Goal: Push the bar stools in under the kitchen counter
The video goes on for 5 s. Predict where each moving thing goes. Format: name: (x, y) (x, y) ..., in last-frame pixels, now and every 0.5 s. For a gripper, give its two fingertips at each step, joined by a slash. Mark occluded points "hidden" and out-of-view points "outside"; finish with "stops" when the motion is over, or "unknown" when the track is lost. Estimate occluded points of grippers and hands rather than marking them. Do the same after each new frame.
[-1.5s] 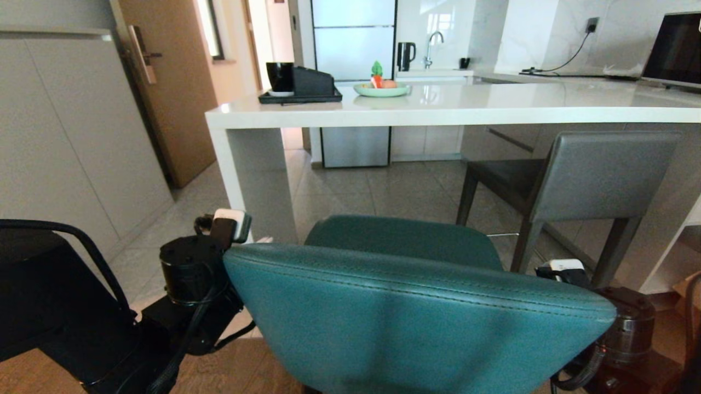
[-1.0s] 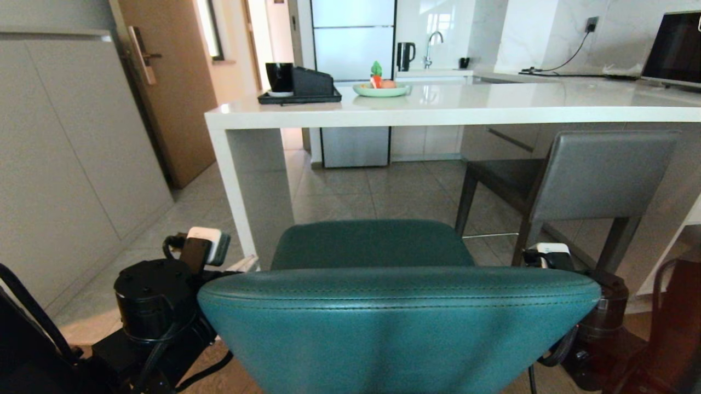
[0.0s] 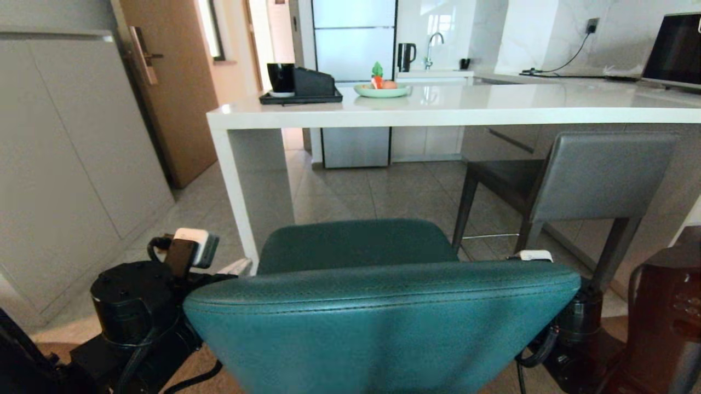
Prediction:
left gripper: (253, 260)/(257, 268) (252, 255)/(256, 262) (246, 250)/(249, 257) (210, 251)/(211, 257) (174, 252)/(172, 257) (116, 250)/(113, 255) (42, 243)/(40, 247) outside outside outside outside
right gripper: (467, 283)/(464, 290) (466, 280)/(464, 287) (469, 276)/(466, 282) (491, 269)/(490, 275) (514, 262)/(513, 268) (532, 262)/(531, 267) outside outside outside outside outside

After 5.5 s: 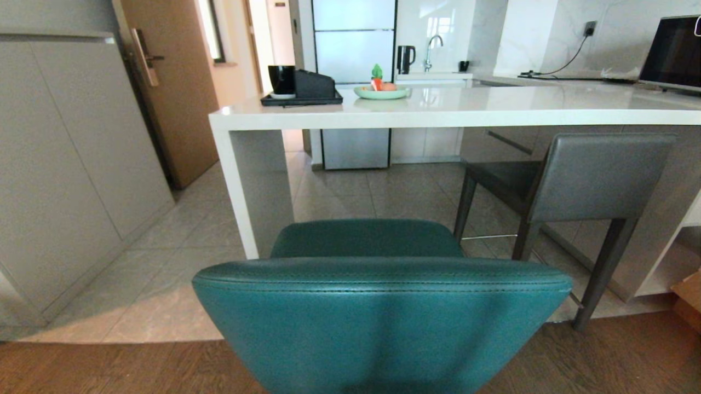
teal bar stool: (381, 315) (381, 315) (381, 315) (381, 315) (381, 315) (381, 315) (381, 315) (379, 310) (366, 299) (320, 299) (260, 299)
gray bar stool: (570, 208) (570, 208) (570, 208) (570, 208) (570, 208) (570, 208) (570, 208) (567, 207) (555, 204) (538, 204) (517, 204)

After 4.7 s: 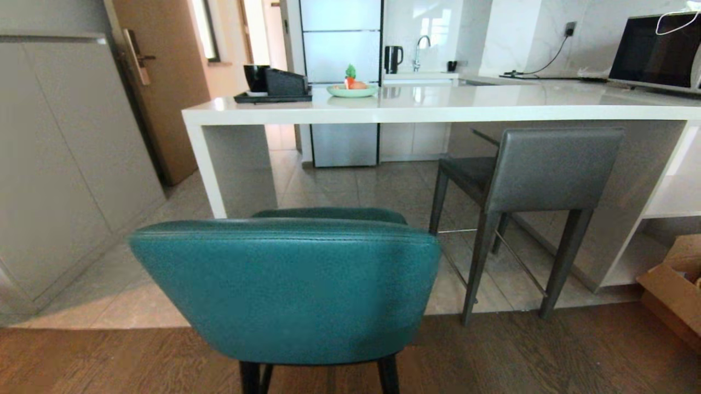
teal bar stool: (298, 299) (230, 299) (192, 299) (157, 299) (134, 299) (114, 299) (96, 299) (91, 302) (79, 312) (65, 324) (49, 338)
gray bar stool: (530, 204) (505, 204) (480, 204) (453, 204) (424, 204) (396, 204) (366, 204) (361, 207) (364, 221) (366, 241) (370, 259)

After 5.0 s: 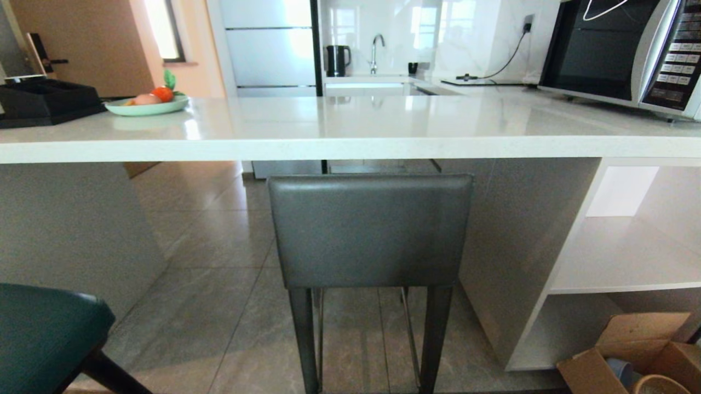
teal bar stool: (49, 338) (40, 351) (31, 364) (24, 374) (24, 374) (24, 374) (24, 374) (24, 374) hidden hidden hidden
gray bar stool: (370, 259) (373, 271) (376, 282) (379, 291) stops
left gripper: outside outside outside outside outside outside (78, 314)/(80, 319) (185, 257)/(186, 262) (236, 256)/(237, 261) (266, 266)/(267, 271) (275, 271)/(276, 276)
right gripper: outside outside outside outside outside outside outside (598, 286)/(597, 291) (531, 267)/(530, 271) (485, 260)/(484, 266) (470, 261)/(469, 267)

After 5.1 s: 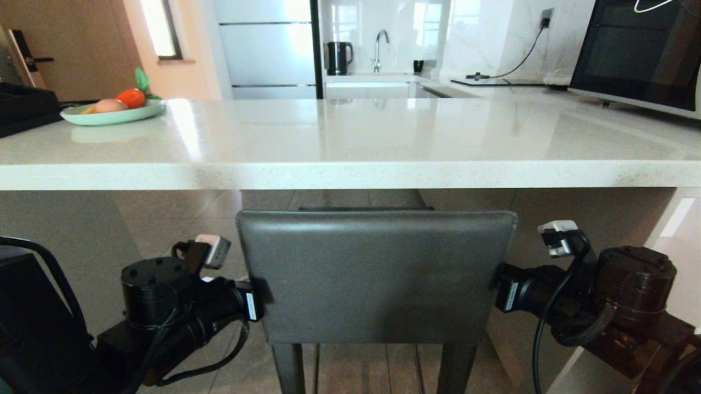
teal bar stool: hidden hidden hidden hidden (57, 332) (67, 323) (80, 311) (86, 304) stops
left gripper: (276, 271)/(277, 277) (279, 268)/(280, 274) (275, 277)/(276, 282) (274, 280)/(275, 285) (274, 280)/(275, 286) (274, 281)/(275, 286) (275, 281)/(276, 287) (275, 281)/(276, 287) (274, 283)/(275, 288) (265, 270)/(266, 275) (222, 264)/(223, 269)
right gripper: (469, 262)/(468, 267) (471, 270)/(470, 275) (474, 274)/(472, 279) (474, 273)/(473, 278) (473, 272)/(472, 277) (475, 272)/(474, 277) (476, 273)/(475, 278) (476, 273)/(475, 279) (478, 275)/(477, 281) (474, 270)/(473, 275) (515, 267)/(514, 272)

